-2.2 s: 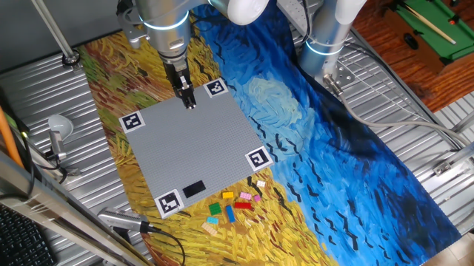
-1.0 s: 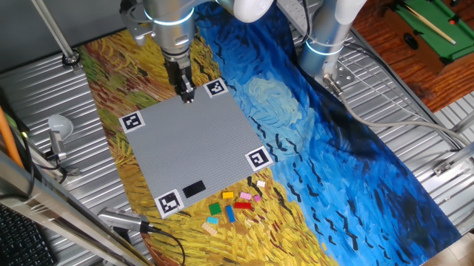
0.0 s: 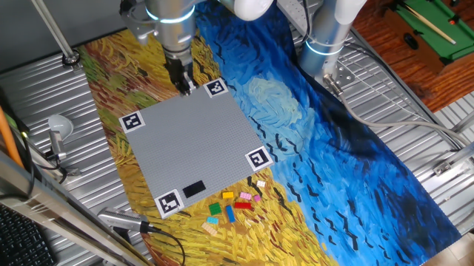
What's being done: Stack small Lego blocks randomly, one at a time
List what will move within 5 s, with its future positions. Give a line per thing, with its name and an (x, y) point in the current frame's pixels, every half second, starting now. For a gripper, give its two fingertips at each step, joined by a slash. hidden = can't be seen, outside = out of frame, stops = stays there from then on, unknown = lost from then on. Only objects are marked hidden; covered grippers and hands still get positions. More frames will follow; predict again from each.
gripper: (184, 96)/(184, 96) (170, 92)/(170, 92) (175, 108)/(175, 108) (175, 111)/(175, 111) (180, 119)/(180, 119) (188, 133)/(188, 133) (189, 133)/(189, 133) (201, 157)/(201, 157) (202, 159)/(202, 159) (207, 175)/(207, 175) (214, 191)/(214, 191)

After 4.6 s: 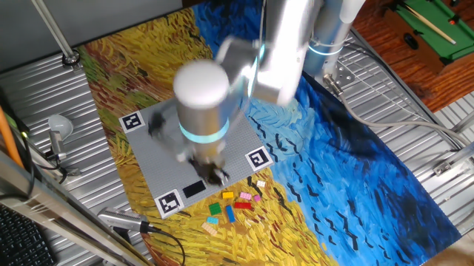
gripper: (210, 181)/(210, 181) (214, 190)/(214, 190) (217, 187)/(213, 184) (226, 194)/(216, 186) (227, 197)/(218, 188) (228, 195)/(219, 186) (226, 195)/(219, 184) (228, 198)/(222, 187) (229, 198)/(224, 190) stops

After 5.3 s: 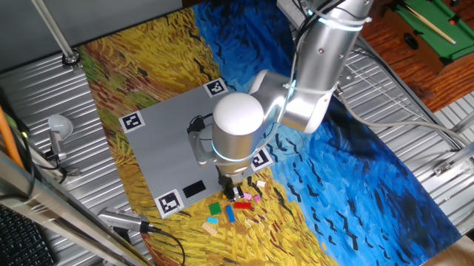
gripper: (230, 197)/(227, 191) (230, 199)/(227, 193) (229, 197)/(227, 193) (223, 192)/(221, 189) (218, 187)/(216, 184) stops

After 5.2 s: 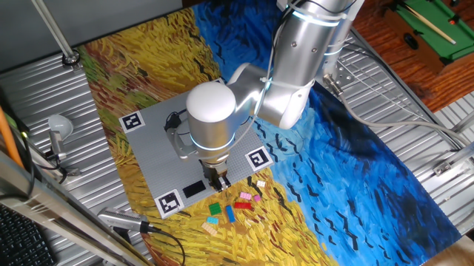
yellow Lego brick: (218, 187) (219, 187) (219, 187) (220, 188) (220, 188) (219, 186) (218, 183) (216, 180) (213, 173) (210, 153) (208, 148)
gripper: (217, 188)/(215, 184) (217, 188)/(215, 185) (218, 188)/(216, 184) (218, 189)/(216, 186) (218, 189)/(216, 186) (218, 188)/(216, 185) (216, 183)/(213, 179) (215, 180)/(213, 177) (215, 180)/(212, 177) (209, 151)/(207, 148) (209, 150)/(206, 147)

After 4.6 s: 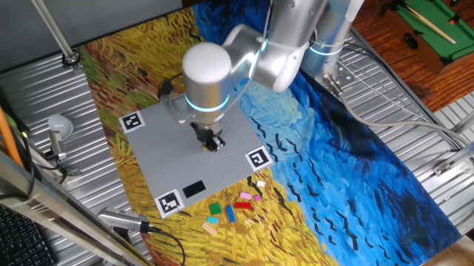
yellow Lego brick: (209, 148) (208, 148) (204, 141) (199, 132) (196, 125) stops
gripper: (209, 148)/(207, 146) (209, 150)/(206, 147) (198, 129)/(196, 127) stops

